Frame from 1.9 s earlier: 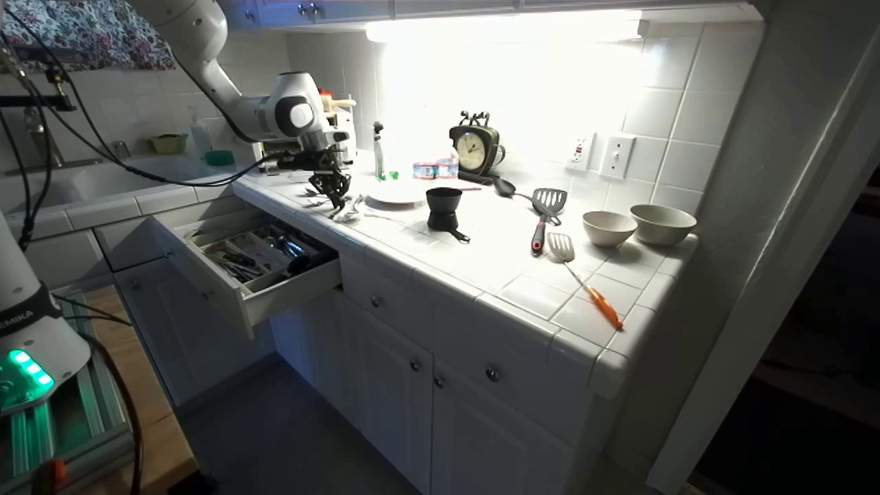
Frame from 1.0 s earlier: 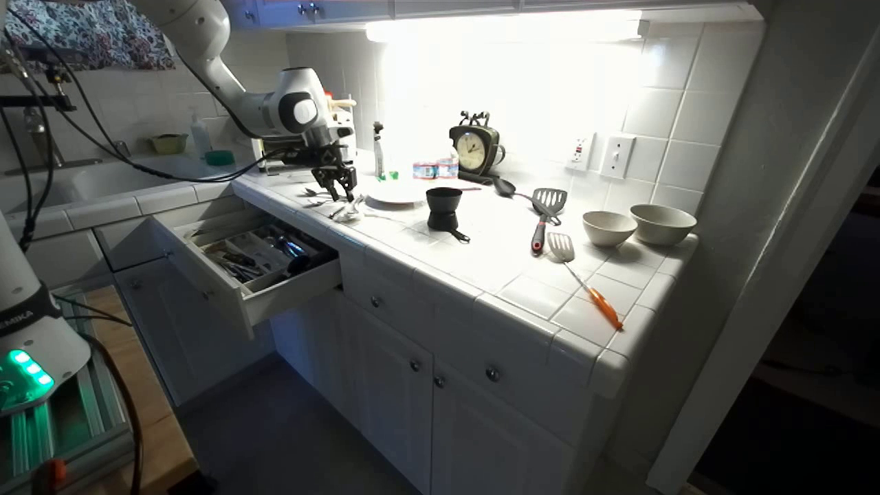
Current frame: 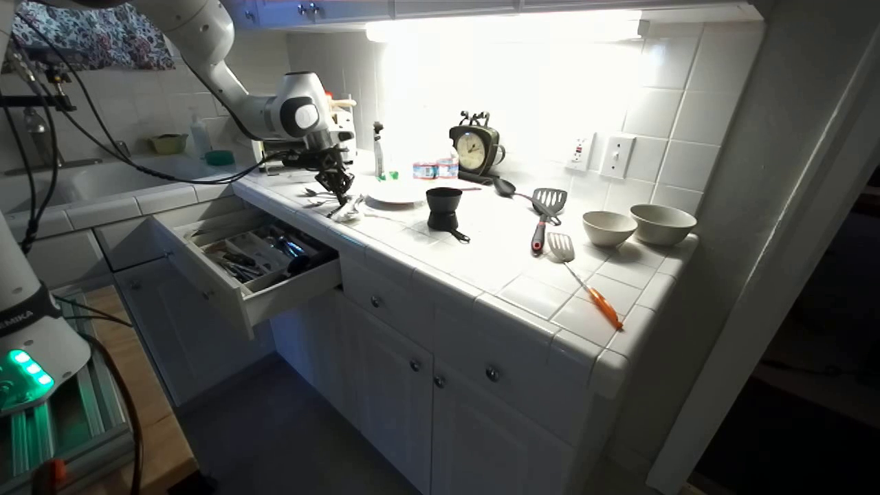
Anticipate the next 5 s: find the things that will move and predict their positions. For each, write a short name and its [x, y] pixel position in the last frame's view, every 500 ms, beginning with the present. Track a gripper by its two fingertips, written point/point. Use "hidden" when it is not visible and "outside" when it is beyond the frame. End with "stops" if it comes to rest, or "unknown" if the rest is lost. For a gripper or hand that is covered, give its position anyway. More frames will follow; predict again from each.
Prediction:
silver utensil: [341, 206] [341, 204] [341, 202] [341, 201] [343, 194] [340, 187] [335, 186] [336, 188] stops
gripper: [344, 203]/[344, 203] [350, 199]/[337, 197] [347, 199]/[341, 197] [345, 197]/[344, 197] [348, 193]/[347, 193] [347, 184]/[346, 184] [336, 184]/[335, 184] [337, 185]/[335, 185] [337, 187]/[336, 188] stops

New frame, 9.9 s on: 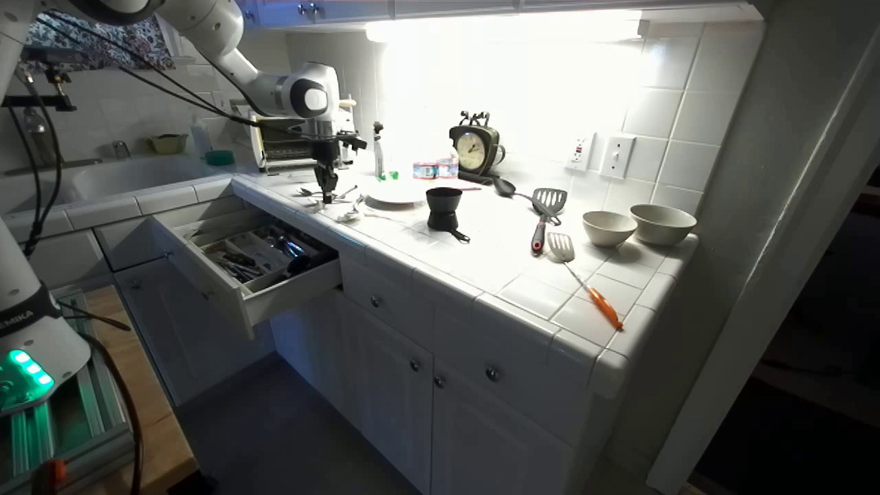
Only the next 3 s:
gripper: [328, 203]/[329, 203] [340, 201]/[340, 201] [348, 199]/[349, 199] stops

